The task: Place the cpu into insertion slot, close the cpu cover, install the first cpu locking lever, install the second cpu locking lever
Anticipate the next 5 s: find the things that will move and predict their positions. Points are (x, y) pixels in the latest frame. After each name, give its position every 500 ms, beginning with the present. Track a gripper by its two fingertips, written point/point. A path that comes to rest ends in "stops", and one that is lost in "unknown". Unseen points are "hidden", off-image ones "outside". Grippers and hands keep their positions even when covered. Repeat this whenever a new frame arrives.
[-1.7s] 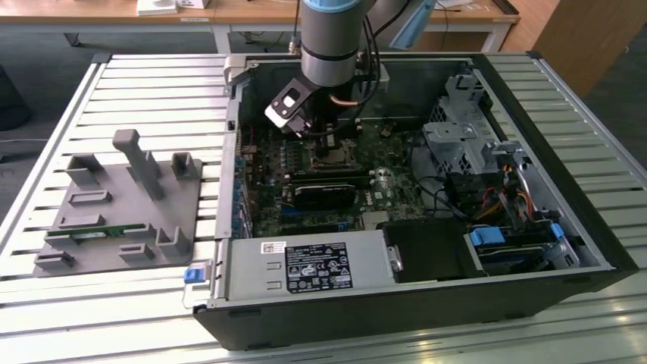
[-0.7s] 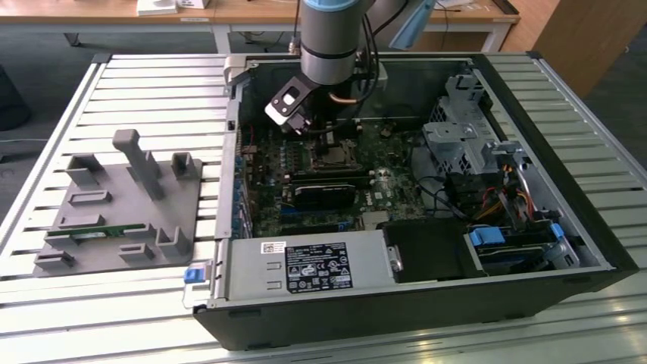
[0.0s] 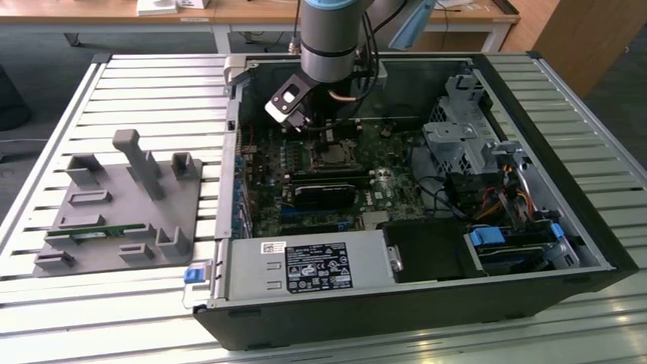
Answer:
gripper: (320, 157)/(320, 156) (320, 154)/(320, 154) (321, 152)/(321, 152) (321, 150)/(321, 150) (323, 151)/(323, 151) (326, 151)/(326, 151) (327, 151)/(327, 151) (328, 151)/(328, 150) (328, 148)/(328, 148) (329, 142)/(328, 141) (329, 135)/(329, 134)

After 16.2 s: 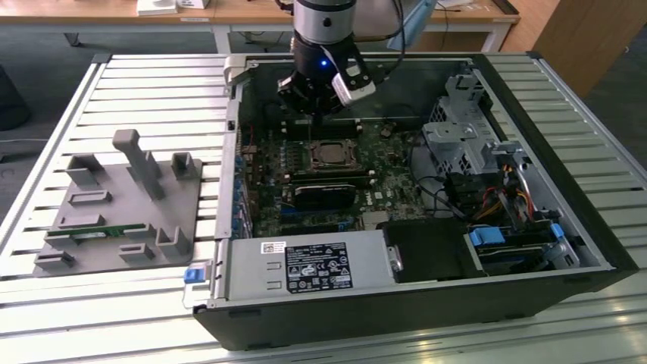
gripper: (317, 135)/(317, 135) (312, 135)/(312, 135) (308, 135)/(307, 135) (304, 135)/(304, 135) (303, 133)/(303, 133) (302, 130)/(302, 130) (303, 128)/(302, 128) (307, 128)/(307, 128) (316, 127)/(316, 127) (322, 127)/(322, 127) (321, 124)/(321, 124)

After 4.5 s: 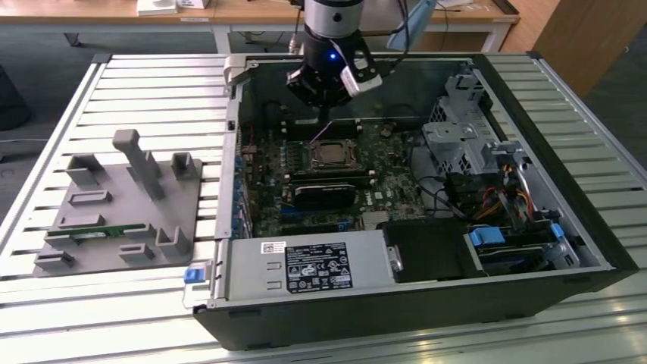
gripper: (322, 127)/(322, 127) (321, 124)/(321, 124) (321, 126)/(321, 126) (321, 127)/(320, 127) (323, 128)/(323, 128) (325, 128)/(325, 128) (328, 130)/(327, 130) (331, 132)/(331, 132) (333, 135)/(333, 135) (335, 138)/(335, 138) (337, 141)/(337, 141)

